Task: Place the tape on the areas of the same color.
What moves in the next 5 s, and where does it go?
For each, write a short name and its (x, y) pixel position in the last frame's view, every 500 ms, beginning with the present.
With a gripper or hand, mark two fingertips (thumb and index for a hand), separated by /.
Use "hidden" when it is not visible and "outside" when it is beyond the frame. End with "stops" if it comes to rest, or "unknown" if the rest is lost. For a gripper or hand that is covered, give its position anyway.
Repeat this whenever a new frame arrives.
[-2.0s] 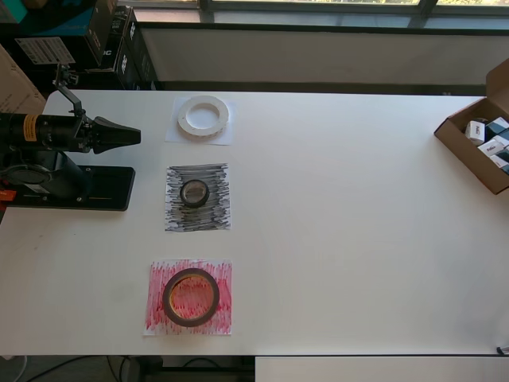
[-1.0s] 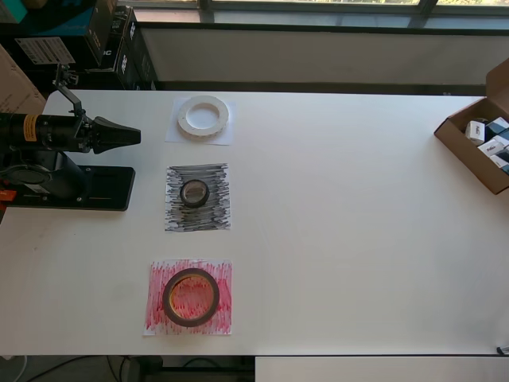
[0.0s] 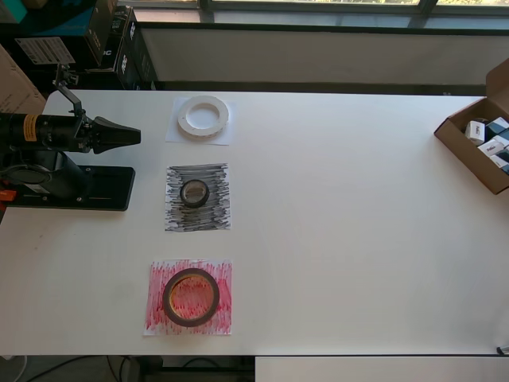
white tape roll: (204, 117) (204, 117) (204, 117) (204, 117) (204, 117) (204, 117) (204, 117) (204, 117) (225, 129) (278, 159) (331, 189)
small black tape roll: (194, 193) (194, 193) (194, 193) (194, 193) (194, 193) (194, 193) (194, 193) (211, 201) (243, 221) (263, 239) (283, 257)
human hand: outside outside outside outside outside outside (123, 268)/(132, 241) (213, 220)/(225, 186) (245, 225)/(262, 199) (266, 210)/(284, 189) (288, 196)/(306, 180)

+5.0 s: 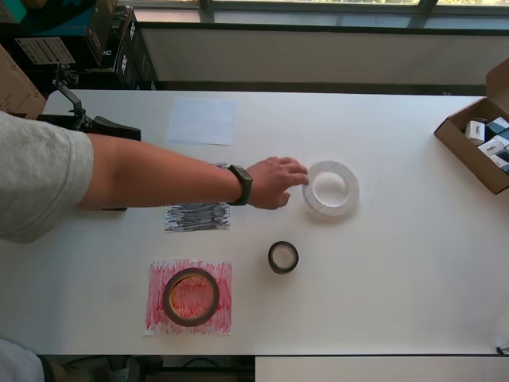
white tape roll: (331, 189) (343, 205) stops
dark red tape roll: (191, 297) (209, 288) (282, 253) (288, 256) stops
human hand: (288, 196)/(306, 180) (194, 329)/(239, 285) (251, 301)/(282, 263) (143, 368)/(163, 363) (93, 379)/(107, 376) (83, 380)/(96, 378) (86, 380)/(96, 377) (87, 380)/(96, 377) (89, 380)/(96, 377) stops
robot's right gripper: (140, 135)/(140, 135) (140, 135)/(140, 135) (140, 136)/(140, 136) (140, 135)/(140, 135) (133, 123)/(132, 123) (129, 100)/(129, 100) (177, 53)/(177, 53) (268, 33)/(268, 33) (297, 91)/(298, 91) (315, 124)/(315, 125) (314, 161)/(314, 161)

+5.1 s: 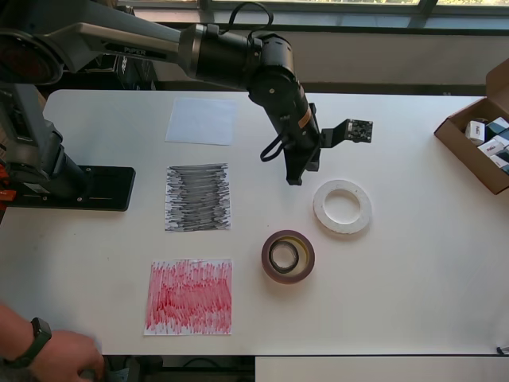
white tape roll: (342, 206) (342, 206) (342, 206) (342, 206) (342, 206) (342, 206) (342, 206) (342, 206) (342, 206) (346, 204) (346, 194)
robot's right gripper: (314, 164)/(314, 165) (332, 174)/(331, 177) (333, 197)/(325, 205) (327, 203)/(317, 210) (328, 204)/(318, 210) (328, 206)/(318, 212) (329, 204)/(320, 210) (330, 203)/(320, 209) (327, 202)/(316, 207) (329, 205)/(319, 210) (326, 198)/(321, 202)

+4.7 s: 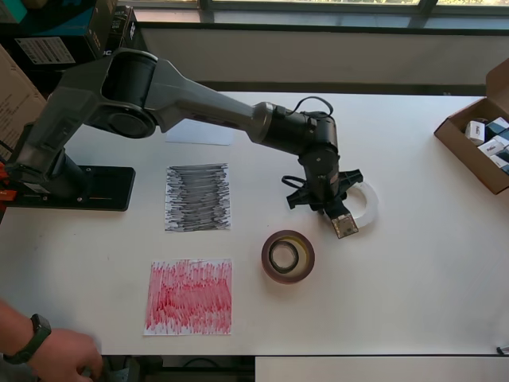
white tape roll: (349, 203) (344, 188) (297, 163) (250, 139) (212, 119) (208, 118) (204, 116) (202, 114) (200, 115) stops
robot's right gripper: (331, 203)/(325, 206) (328, 188)/(323, 192) (304, 118)/(303, 124) (254, 97)/(257, 102) (212, 131)/(217, 134) (219, 117)/(223, 120) (216, 120)/(220, 123) (212, 119)/(216, 122) (212, 119)/(216, 122) (208, 122)/(215, 127) (233, 102)/(239, 110)

